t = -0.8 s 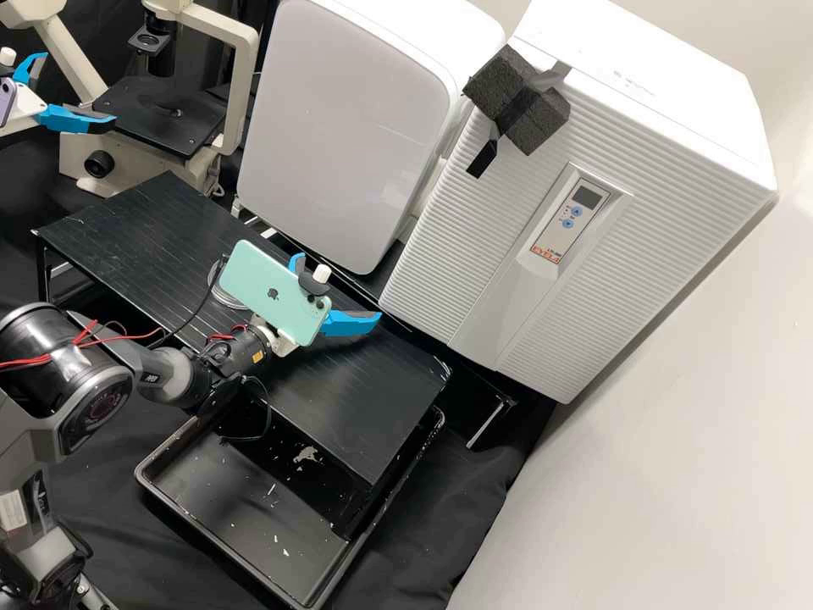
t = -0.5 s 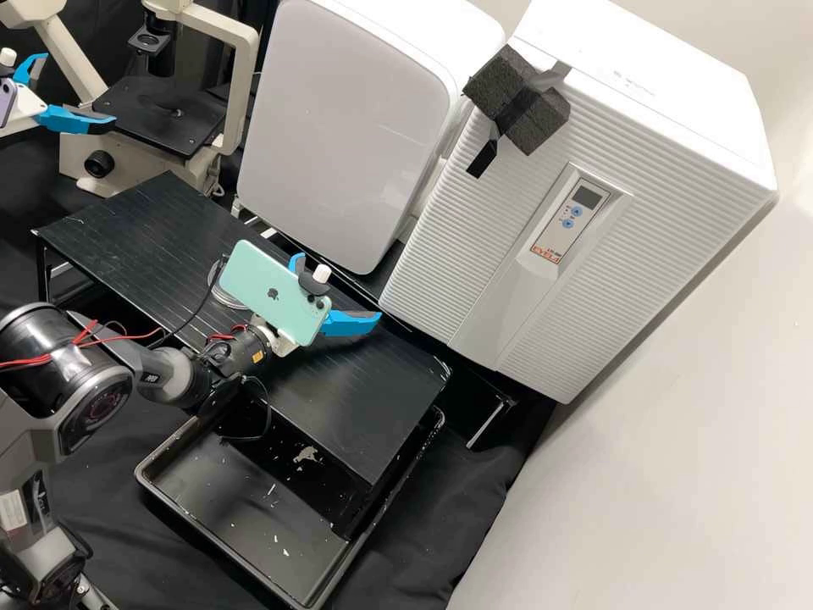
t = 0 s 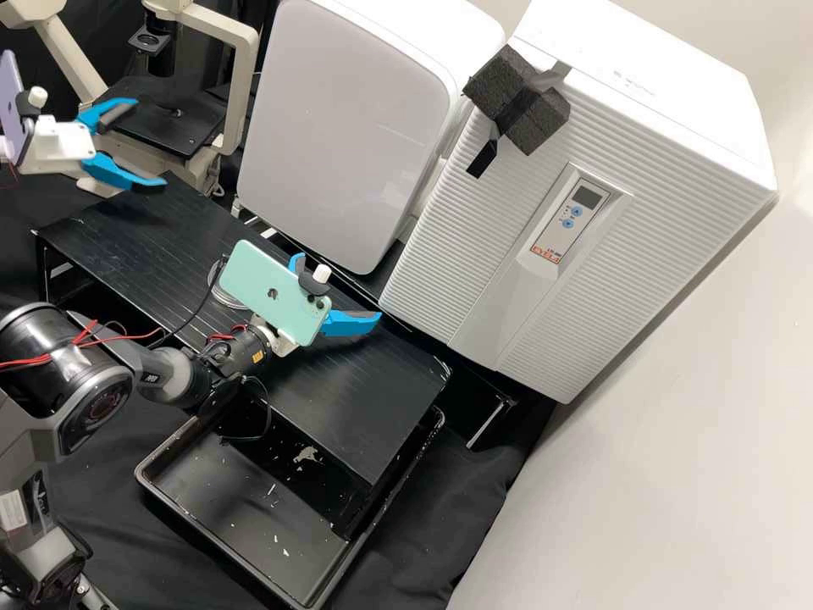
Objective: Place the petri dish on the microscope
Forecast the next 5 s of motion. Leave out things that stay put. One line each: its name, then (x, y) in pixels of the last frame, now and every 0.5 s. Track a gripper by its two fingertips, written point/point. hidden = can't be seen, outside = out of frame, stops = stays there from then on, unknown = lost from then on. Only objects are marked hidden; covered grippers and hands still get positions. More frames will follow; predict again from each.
clear petri dish: (236, 283) (236, 283) (236, 283) (236, 283) (236, 283) (236, 283) (237, 283) (237, 281) (224, 272) (200, 216) (163, 145)
left gripper: (138, 102)/(168, 183) (195, 175)/(192, 251) (236, 229)/(213, 303) (250, 247)/(227, 321) (254, 249)/(233, 323) (253, 249)/(233, 322) (253, 252)/(242, 314) (252, 253)/(246, 307) (241, 245)/(233, 297) (209, 187)/(209, 237) (159, 117)/(178, 159)

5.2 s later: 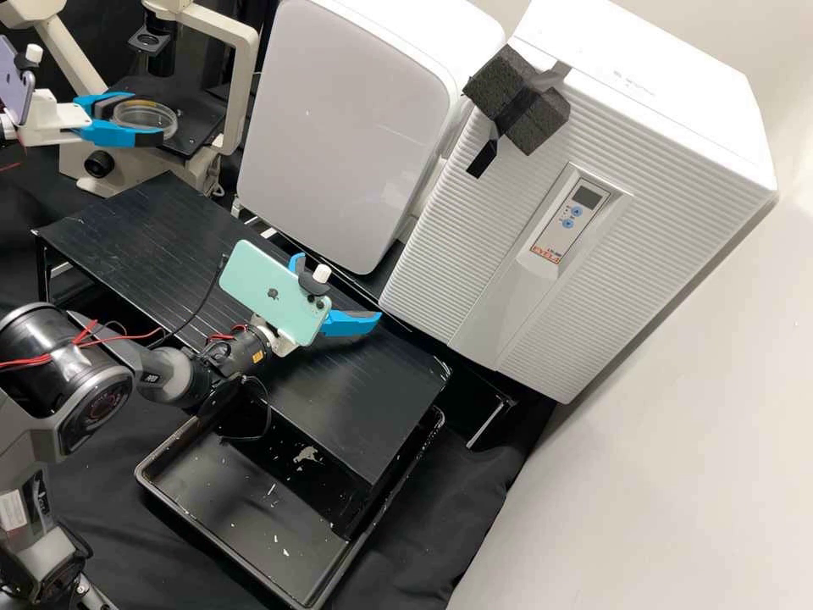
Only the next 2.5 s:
clear petri dish: (145, 121) (149, 115) (153, 109) (158, 103) stops
left gripper: (136, 94)/(165, 132) (138, 89)/(171, 127) (140, 84)/(176, 122) (142, 79)/(182, 117) (105, 74)/(158, 119) (67, 70)/(134, 122)

